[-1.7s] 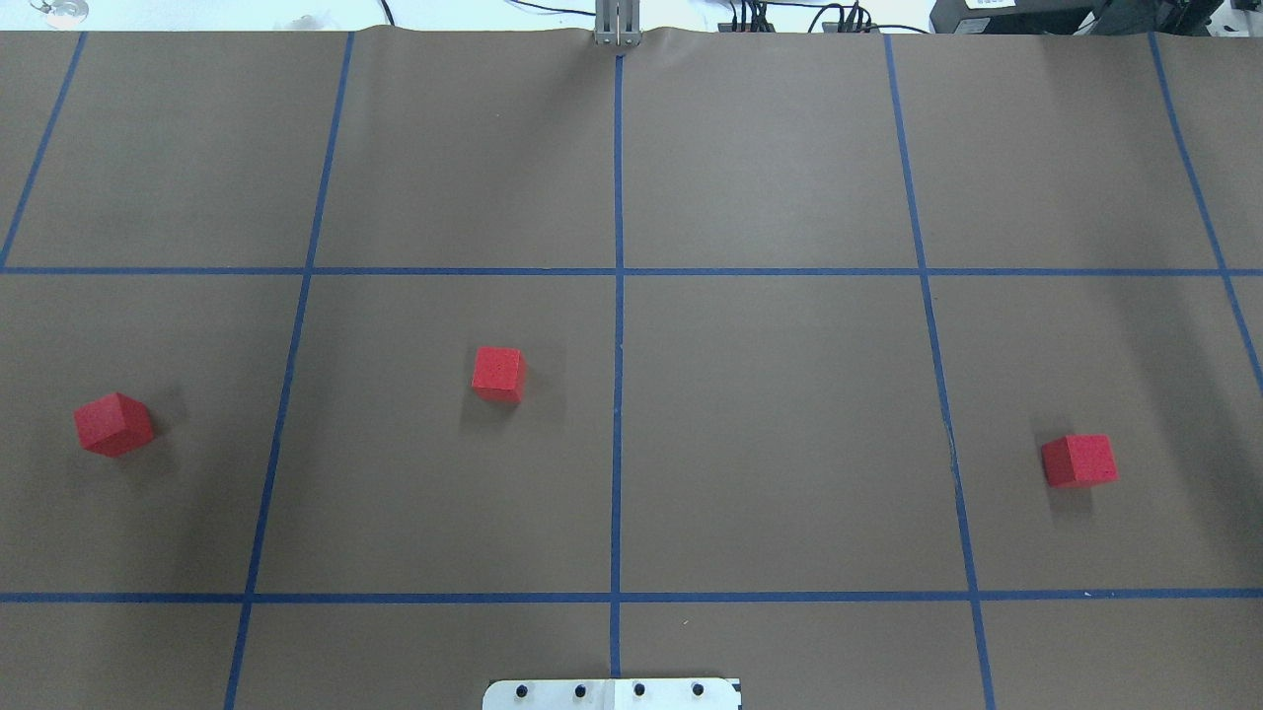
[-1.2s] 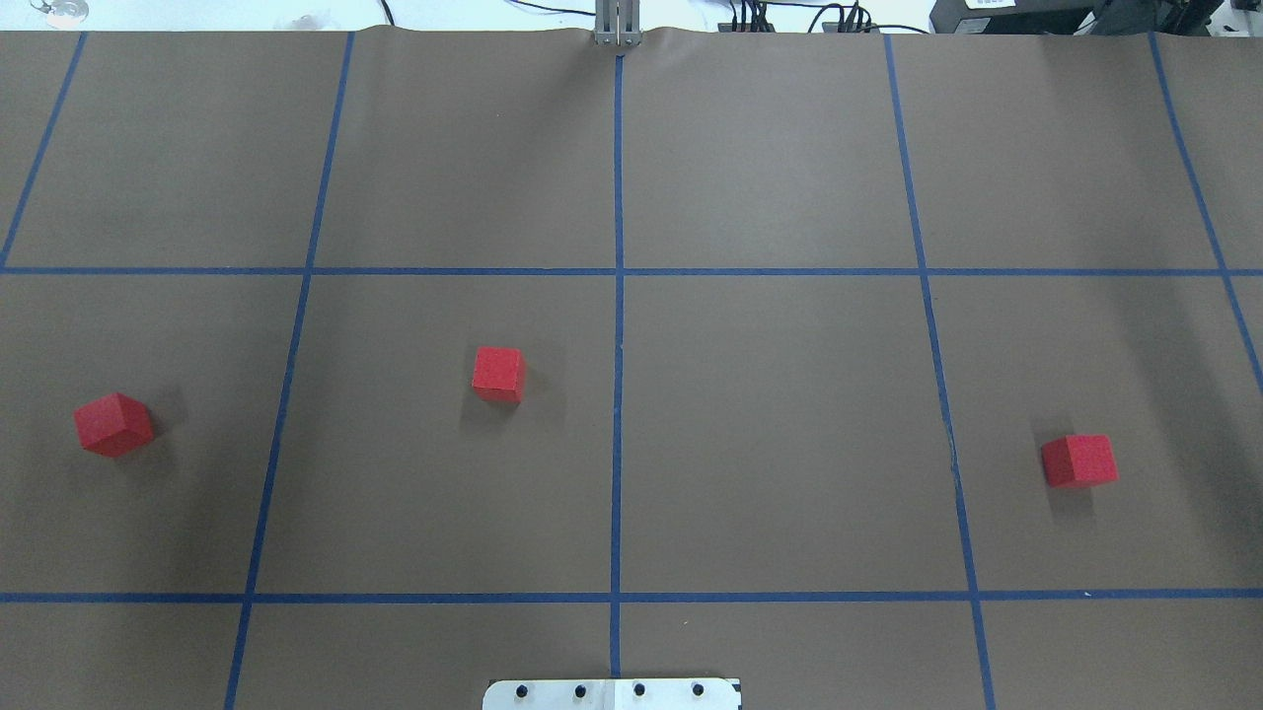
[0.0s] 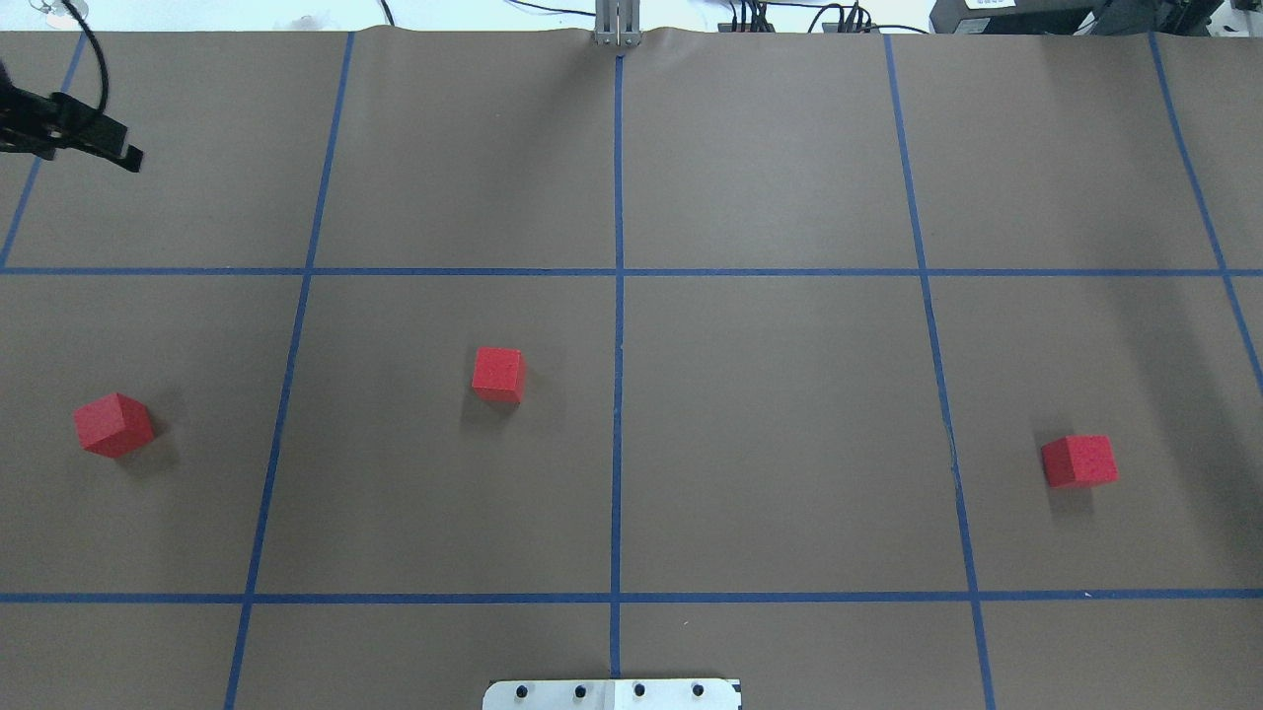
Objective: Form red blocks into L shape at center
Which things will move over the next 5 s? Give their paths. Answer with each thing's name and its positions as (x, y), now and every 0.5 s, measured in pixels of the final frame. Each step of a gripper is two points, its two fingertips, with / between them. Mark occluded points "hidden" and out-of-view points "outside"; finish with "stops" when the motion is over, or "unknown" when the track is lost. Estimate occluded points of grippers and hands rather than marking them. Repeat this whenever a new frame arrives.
red block: (499, 375) (499, 375) (499, 375) (499, 375) (500, 375) (501, 375) (503, 375) (533, 347) (570, 312) (603, 282) (609, 284)
robot's left gripper: (51, 149)/(131, 161) (325, 258)/(404, 254) (424, 345)/(500, 346) (463, 349)/(537, 352) (458, 353)/(531, 357) (466, 371)/(538, 376) (475, 373)/(537, 377) (487, 346)/(529, 347) (558, 300)/(600, 299) (584, 281)/(624, 280) (594, 283)/(634, 281)

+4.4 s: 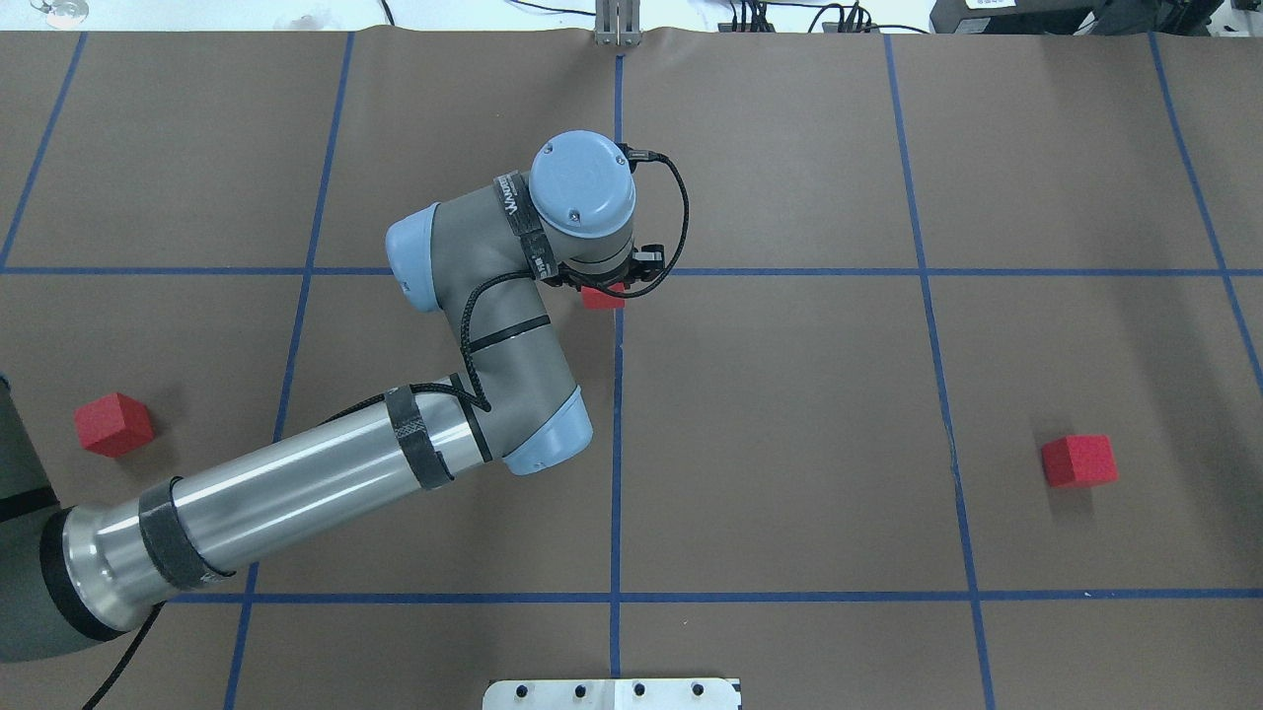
robot's left gripper: (582, 282)/(623, 280) (594, 282)/(634, 280) (587, 291)/(648, 290) (593, 268)/(664, 266) (533, 236)/(609, 229) (379, 216)/(455, 206) (322, 225)/(399, 219) stops
robot's right gripper: outside outside outside outside (1258, 216)/outside (1112, 237)/(1177, 237) (1077, 294)/(1144, 302) (1066, 382)/(1138, 382) (1051, 425)/(1125, 420) (1052, 439)/(1125, 433) (1044, 456)/(1117, 448)

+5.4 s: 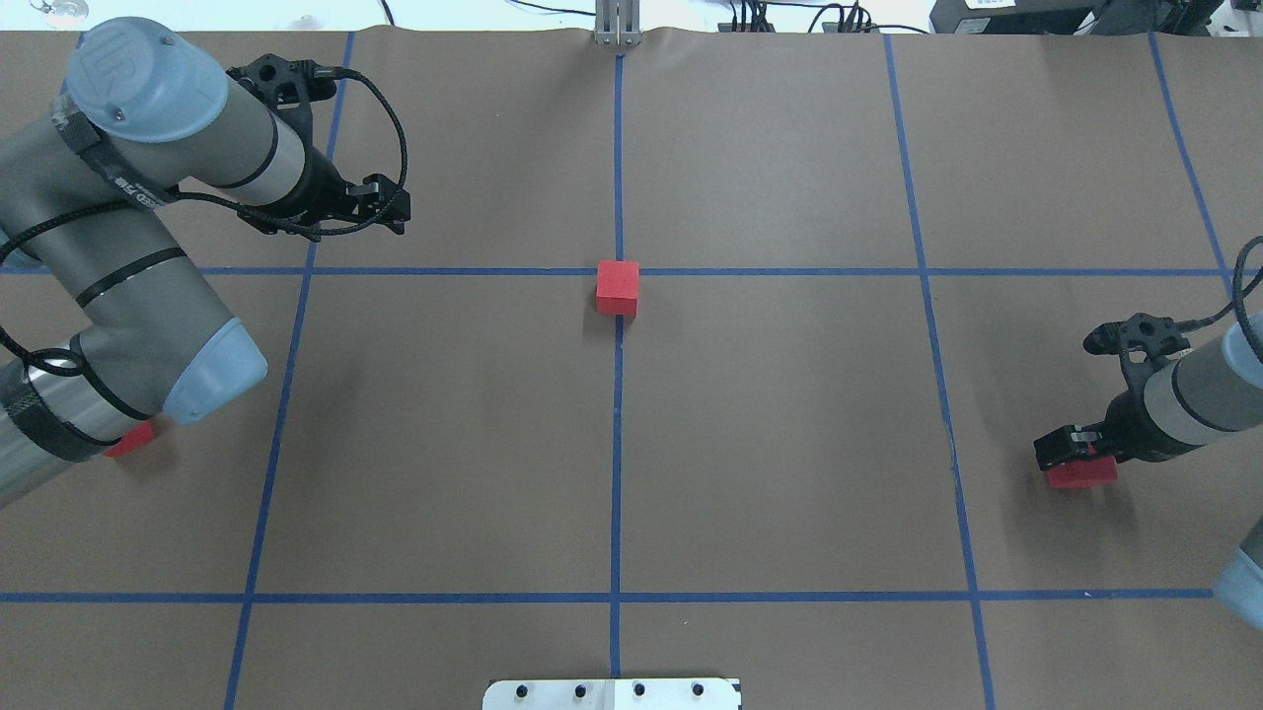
red block: (1077, 461) (1076, 462) (1066, 457) (1016, 400) (883, 363) (744, 358) (656, 350) (623, 344) (620, 337) (618, 331) (618, 326)
robot's left gripper: (321, 232)/(398, 226) (321, 232)/(398, 226) (322, 233)/(398, 226) (314, 235)/(390, 229) (283, 249)/(358, 247) (236, 259)/(309, 263) (216, 266)/(290, 272) stops
robot's right gripper: (1044, 461)/(1114, 454) (1047, 467)/(1103, 462) (1051, 465)/(1091, 462) (1004, 408)/(1043, 406) (850, 366)/(891, 363) (711, 368)/(755, 362) (626, 355)/(669, 353) (603, 352)/(645, 353) (600, 344)/(641, 344) (601, 338)/(642, 338) (597, 332)/(637, 332)

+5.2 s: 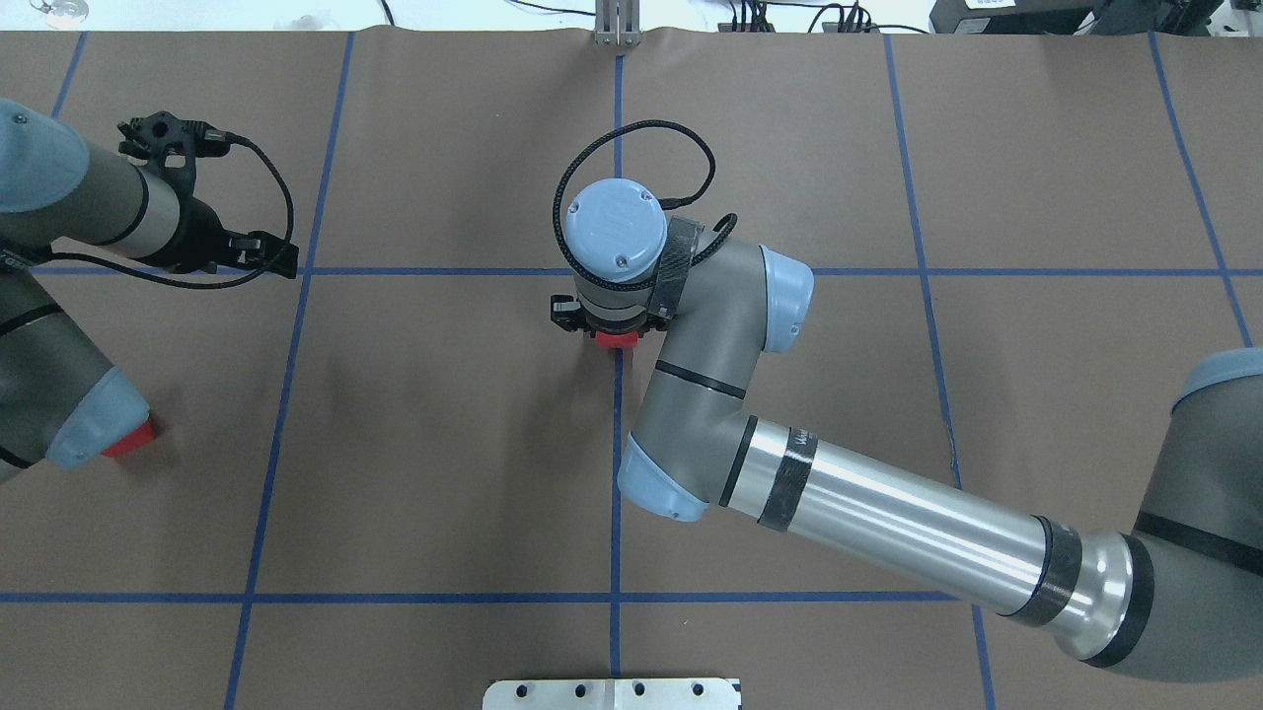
robot's left gripper: (218, 264)/(291, 270) (217, 264)/(290, 270) (217, 265)/(290, 271) (217, 266)/(290, 271) (215, 263)/(289, 269) (173, 278)/(248, 283) (54, 352)/(135, 359) (23, 378)/(105, 362) (35, 385)/(114, 365) (59, 408)/(136, 388) (53, 421)/(131, 401)
robot's right gripper: (598, 329)/(638, 329) (599, 328)/(638, 327) (599, 327)/(639, 325) (589, 325)/(647, 323) (584, 318)/(646, 316) (584, 292)/(658, 293) (629, 276)/(706, 281) (641, 279)/(718, 284) stops

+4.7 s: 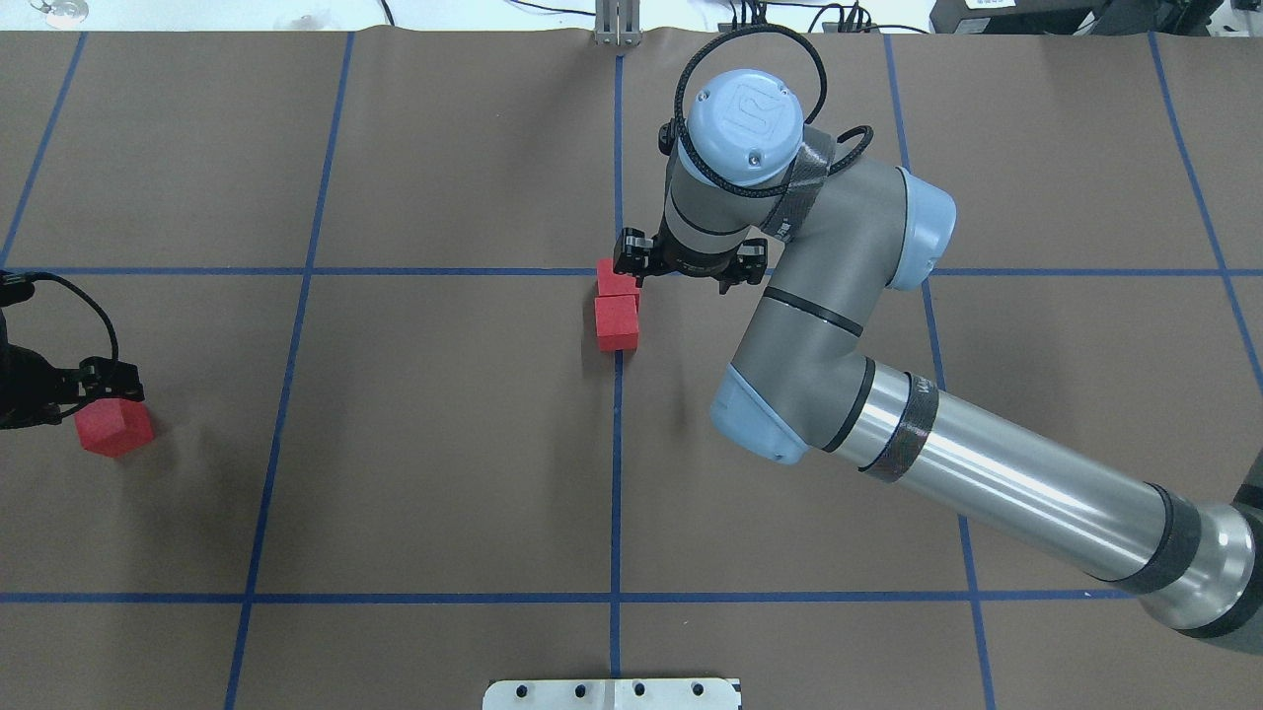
red block: (114, 424) (114, 424) (114, 424) (114, 424) (114, 424) (134, 397) (181, 332) (328, 265) (416, 253) (475, 263) (533, 272)
robot's left gripper: (59, 414)/(136, 394) (53, 426)/(132, 406) (65, 436)/(143, 417) (69, 441)/(146, 423) (72, 439)/(147, 422) (97, 431)/(145, 420) (152, 348)/(198, 332) (318, 266)/(354, 239) (428, 276)/(453, 243) (486, 276)/(504, 241) (531, 292)/(548, 256)
robot's right gripper: (643, 279)/(719, 285) (646, 281)/(722, 286) (653, 284)/(729, 289) (653, 284)/(728, 289) (652, 284)/(727, 288) (653, 285)/(729, 289) (655, 285)/(731, 290) (689, 273)/(764, 277) (785, 296)/(862, 298) (790, 325)/(867, 325) (787, 333)/(864, 333)

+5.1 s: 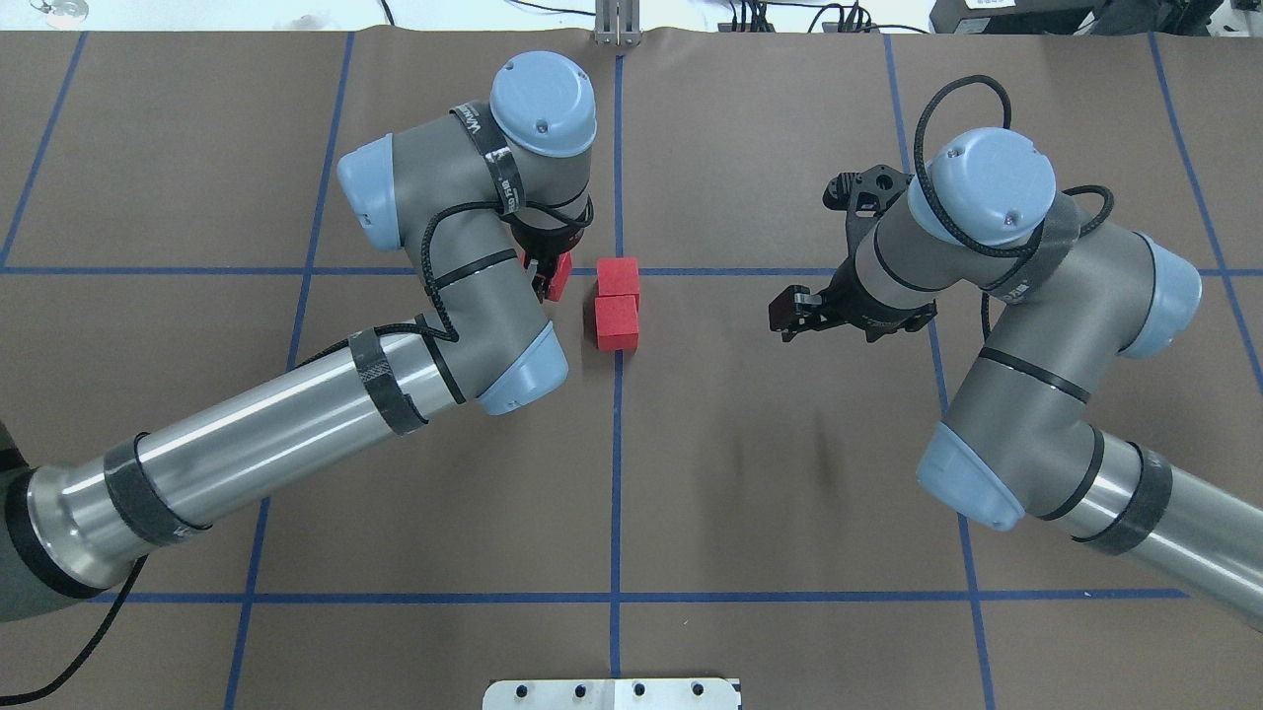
red block: (547, 274) (550, 270) (555, 269) (561, 272) (565, 275) (570, 280) (574, 284) stops
robot's left gripper: (539, 290)/(556, 254) (545, 281)/(555, 244) (555, 278)/(562, 241) (558, 285)/(564, 249) (563, 288)/(570, 252) (567, 296)/(575, 260) (570, 300)/(578, 264) (573, 303)/(580, 267) (573, 309)/(583, 267) (571, 316)/(584, 254) (557, 301)/(569, 239)

